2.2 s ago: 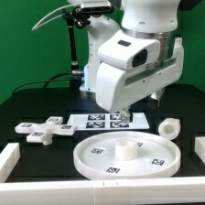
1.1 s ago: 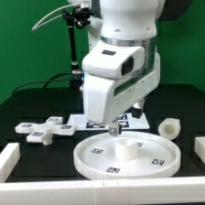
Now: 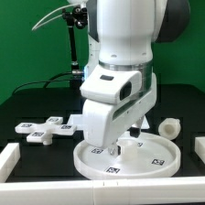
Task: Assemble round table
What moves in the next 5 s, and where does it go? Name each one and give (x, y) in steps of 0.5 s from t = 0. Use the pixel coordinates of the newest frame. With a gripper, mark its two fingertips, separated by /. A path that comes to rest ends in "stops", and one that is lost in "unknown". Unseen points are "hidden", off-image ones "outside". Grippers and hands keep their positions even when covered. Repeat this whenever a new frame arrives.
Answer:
white round tabletop: (127, 156) (127, 156) (127, 157) (129, 158) (147, 162) (149, 162) stops
gripper: (116, 155)/(133, 139) (117, 159)/(133, 142) (120, 155)/(130, 145) (124, 158)/(134, 147) (140, 161)/(149, 150) (142, 163)/(155, 149) (135, 152)/(152, 136) (143, 131)/(166, 121) (139, 129)/(168, 123) (144, 126)/(178, 125) (151, 127)/(183, 130)

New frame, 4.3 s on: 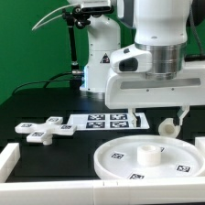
white cylindrical table leg: (169, 128) (169, 128) (169, 128) (169, 128) (169, 128) (169, 128) (169, 128) (169, 128) (168, 128) (165, 117) (164, 103)
gripper: (141, 127)/(174, 125) (147, 125)/(181, 127) (153, 127)/(184, 130) (149, 125)/(181, 127) (147, 124)/(178, 127) (148, 123)/(179, 126) (155, 126)/(186, 129) (158, 129)/(188, 132) (160, 131)/(179, 132) (155, 119)/(175, 119) (156, 106)/(178, 105)

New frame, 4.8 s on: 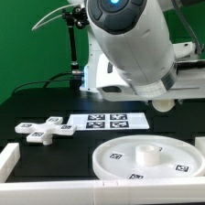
white round tabletop: (149, 162) (149, 162) (149, 162) (149, 162) (149, 162) (149, 162) (149, 162) (149, 162) (149, 162) (148, 162) (144, 161)
white cylindrical table leg: (163, 101) (164, 105) (165, 110) (166, 114) (163, 110) (153, 111) (149, 113) (150, 117) (150, 121) (149, 124) (146, 128)
gripper: (154, 103)/(175, 102) (158, 111)/(180, 110) (162, 108)/(186, 104) (154, 111)/(179, 107) (153, 105)/(179, 100) (135, 101)/(161, 98) (139, 104)/(163, 101) (140, 106)/(163, 104) (138, 112)/(162, 110) (139, 114)/(162, 112) (137, 118)/(159, 116)

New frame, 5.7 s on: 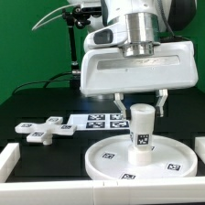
white round tabletop: (141, 161) (141, 161) (141, 161) (141, 161) (141, 161) (141, 161) (141, 161) (140, 162) (142, 162) (148, 162) (150, 162)
white cylindrical table leg: (142, 129) (141, 131) (141, 132) (141, 132) (141, 132) (141, 132) (141, 132) (138, 132) (139, 132) (145, 132) (149, 132)
gripper: (131, 120)/(154, 117) (121, 115)/(158, 111) (119, 107)/(158, 103) (118, 108)/(156, 104) (128, 108)/(165, 101) (127, 114)/(162, 107) (119, 121)/(153, 114) (123, 123)/(147, 117) (125, 122)/(147, 118) (134, 120)/(158, 119) (142, 118)/(161, 122)

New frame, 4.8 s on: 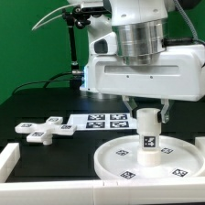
gripper: (139, 119)/(160, 121) (143, 117)/(156, 123) (145, 118)/(152, 125) (146, 116)/(154, 127) (140, 117)/(162, 125) (135, 120)/(168, 121) (133, 122)/(170, 118) (133, 126)/(167, 118) (133, 128)/(162, 118) (139, 130)/(156, 118) (153, 131)/(153, 118)

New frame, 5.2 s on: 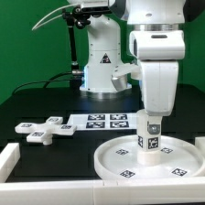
gripper: (154, 132)/(151, 119) (160, 133)/(146, 120) (156, 131)/(143, 122) (153, 131)/(145, 123) (147, 131)/(149, 123) (143, 130)/(154, 123) (141, 129)/(160, 125) (139, 128)/(161, 126) (139, 126)/(162, 128) (141, 125)/(162, 129) (145, 124)/(161, 130)

